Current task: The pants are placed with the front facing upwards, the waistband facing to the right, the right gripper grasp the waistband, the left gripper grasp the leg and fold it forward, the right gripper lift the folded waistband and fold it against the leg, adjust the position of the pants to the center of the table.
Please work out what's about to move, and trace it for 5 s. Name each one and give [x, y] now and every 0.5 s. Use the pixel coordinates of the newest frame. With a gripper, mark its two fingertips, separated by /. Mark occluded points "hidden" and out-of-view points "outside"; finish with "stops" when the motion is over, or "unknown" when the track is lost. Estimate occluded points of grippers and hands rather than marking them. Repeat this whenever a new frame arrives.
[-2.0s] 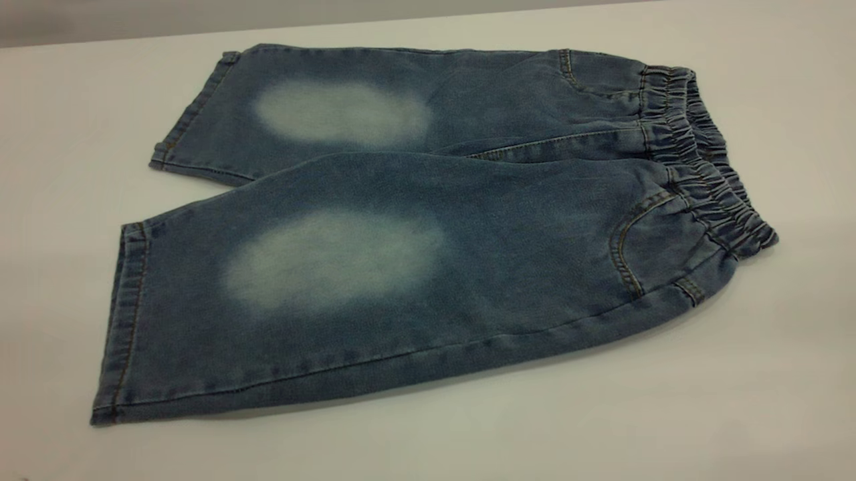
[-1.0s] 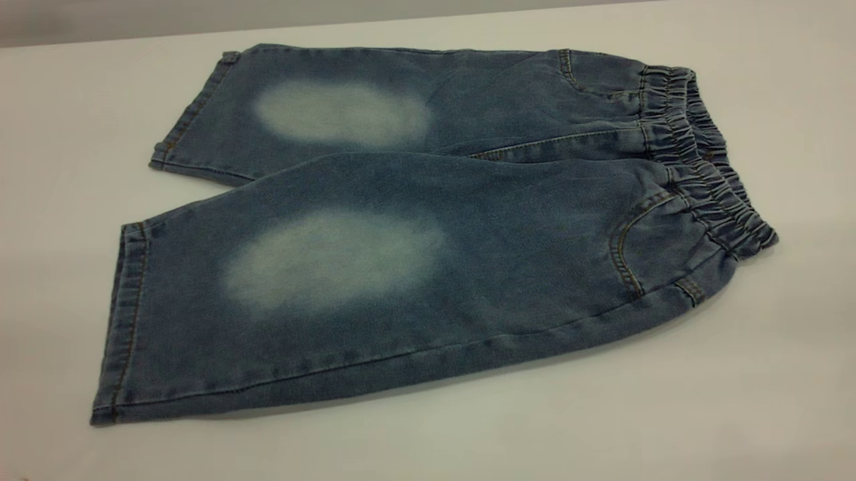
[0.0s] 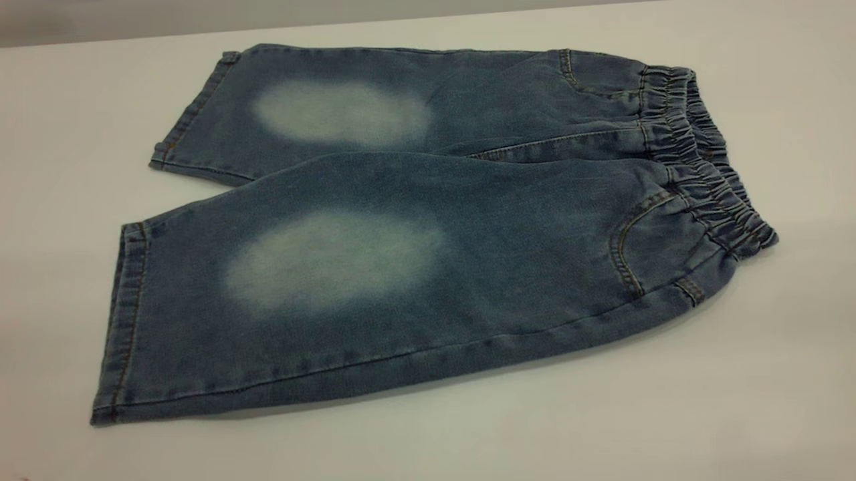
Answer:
left gripper: outside outside outside outside [78, 150]/[40, 107] [99, 162]/[63, 120] [103, 162]/[70, 118] [103, 162]/[70, 118] [105, 180]/[72, 139] [114, 255]/[83, 230] [124, 330]/[93, 320]
right gripper: outside outside outside outside [677, 251]/[729, 277] [757, 209]/[800, 244] [766, 197]/[800, 238] [741, 217]/[768, 256] [727, 206]/[752, 244] [731, 213]/[750, 241] [735, 219]/[747, 239]

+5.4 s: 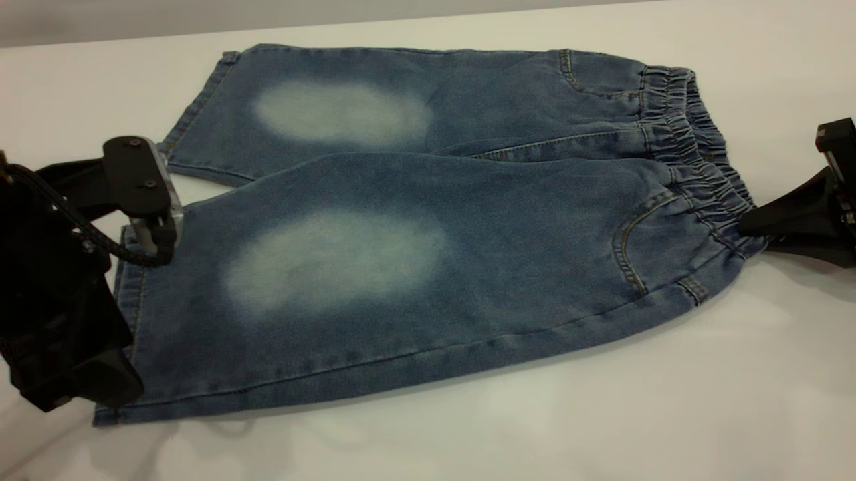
blue denim pants: [416, 224] [416, 224] [412, 228] [406, 238] [409, 250] [425, 198] [419, 146] [437, 130] [456, 115] [459, 107] [452, 110]
left gripper: [131, 390]/[102, 393] [137, 410]/[115, 408] [135, 411]/[121, 413] [124, 413]/[117, 419] [100, 372]/[95, 380] [91, 156]/[86, 165] [103, 10]/[97, 20] [153, 31]/[146, 40] [203, 52]/[194, 60] [228, 55]/[218, 65] [233, 67]/[244, 57]
right gripper: [738, 224]/[745, 237] [737, 222]/[744, 235] [730, 221]/[737, 234] [726, 231]/[733, 243] [743, 261]/[751, 273] [767, 207]/[775, 218] [768, 157]/[777, 169] [774, 122]/[783, 134] [780, 87]/[789, 98] [793, 78]/[801, 97] [796, 62]/[806, 104]

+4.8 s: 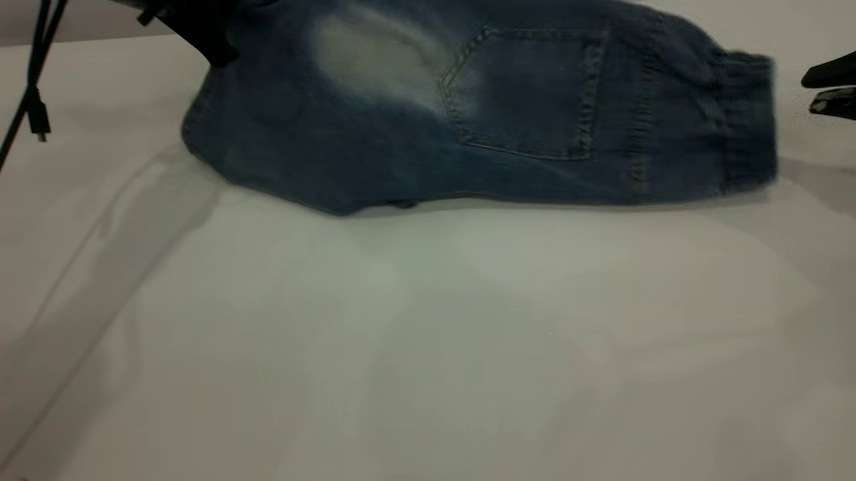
blue denim pants: [457, 104] [445, 119] [445, 120] [444, 121] [444, 122] [444, 122] [441, 116] [450, 125] [458, 133] [448, 139] [435, 143]
left gripper: [235, 52]/[225, 63] [230, 87]/[271, 48] [232, 70]/[260, 43] [234, 53]/[248, 38] [234, 52]/[247, 40] [234, 55]/[247, 44] [247, 146]/[257, 135] [279, 141]/[290, 131] [311, 137]/[323, 127] [323, 157]/[337, 146] [331, 152]/[345, 142]
right gripper: [802, 80]/[811, 106] [786, 39]/[798, 104] [752, 80]/[776, 143] [717, 120]/[753, 181] [699, 125]/[733, 184] [685, 122]/[714, 179] [694, 86]/[704, 98] outside outside outside outside

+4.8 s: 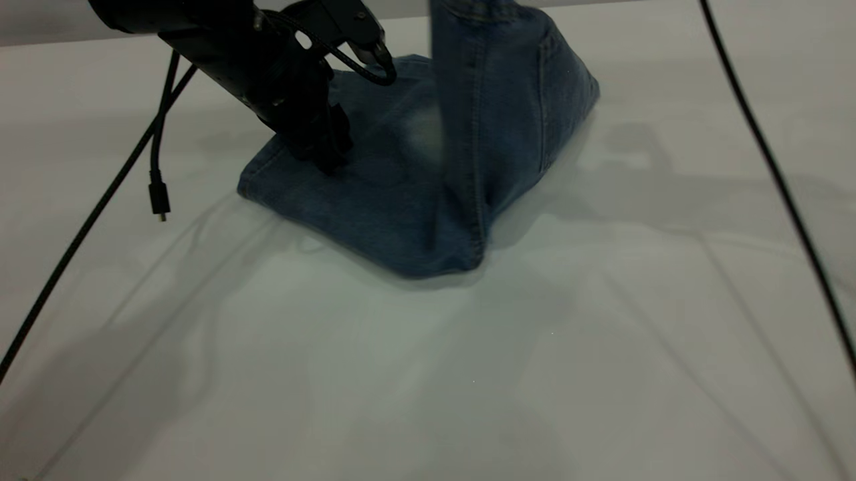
blue denim pants: [433, 142] [439, 145] [438, 151] [430, 159] [425, 162] [422, 162] [419, 163] [419, 163] [419, 164] [417, 181] [415, 199]
left gripper: [330, 172]/[344, 163] [331, 105]/[345, 93] outside outside outside outside outside outside outside outside outside
right gripper: outside outside outside [336, 43]/[350, 51] [325, 49]/[355, 61] [309, 58]/[363, 76] [293, 67]/[370, 91] [370, 75]/[443, 97] [380, 136]/[445, 155] [367, 160]/[432, 169] [353, 180]/[418, 177]

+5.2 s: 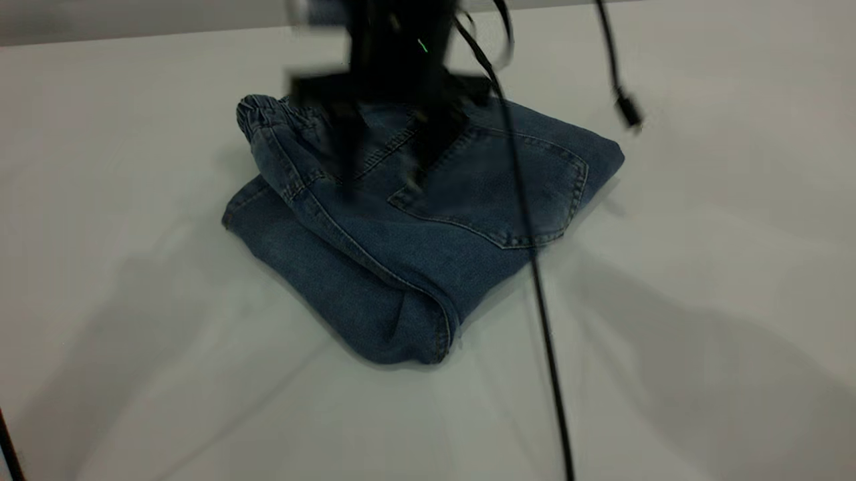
blue denim pants: [415, 207] [415, 207] [414, 214] [405, 232] [417, 239] [428, 243] stops
right gripper: [346, 190]/[412, 182] [285, 129]/[349, 152] [296, 159]/[353, 192] [285, 197]/[356, 221] [302, 224]/[374, 232] [303, 233]/[372, 221] [238, 139]/[311, 123] outside outside outside outside

